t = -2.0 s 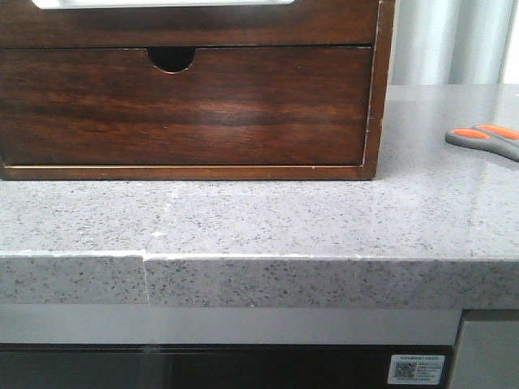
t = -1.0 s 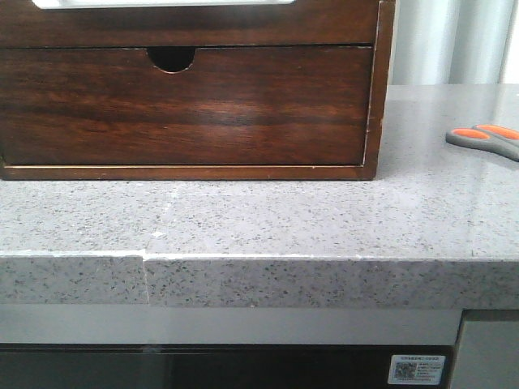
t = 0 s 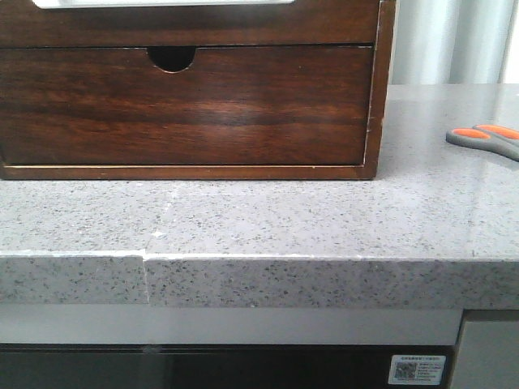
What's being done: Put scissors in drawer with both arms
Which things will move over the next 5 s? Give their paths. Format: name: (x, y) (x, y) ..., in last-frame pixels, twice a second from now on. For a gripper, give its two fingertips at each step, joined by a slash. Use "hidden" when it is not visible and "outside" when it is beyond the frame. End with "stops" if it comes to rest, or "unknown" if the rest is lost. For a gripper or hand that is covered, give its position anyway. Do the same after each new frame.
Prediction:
wooden drawer with white handle: (188, 23) (188, 23) (188, 23) (188, 23) (188, 23) (188, 23) (187, 23) (191, 22) (199, 21) (202, 26) (203, 31)

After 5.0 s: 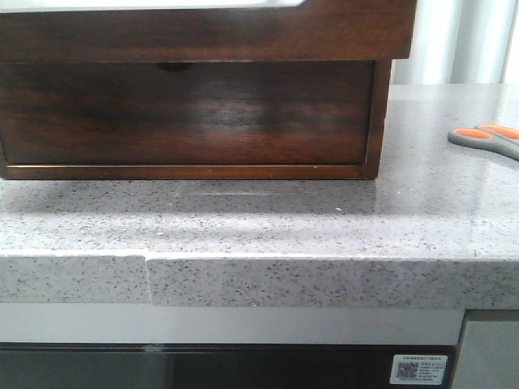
grey and orange scissors: (493, 141) (493, 141) (493, 141) (494, 136) (495, 132) (495, 128) hidden hidden hidden hidden hidden
right gripper: outside outside (517, 131)/(513, 120) (516, 136)/(513, 125) (516, 141)/(513, 130) (516, 144)/(513, 135) outside outside outside outside outside

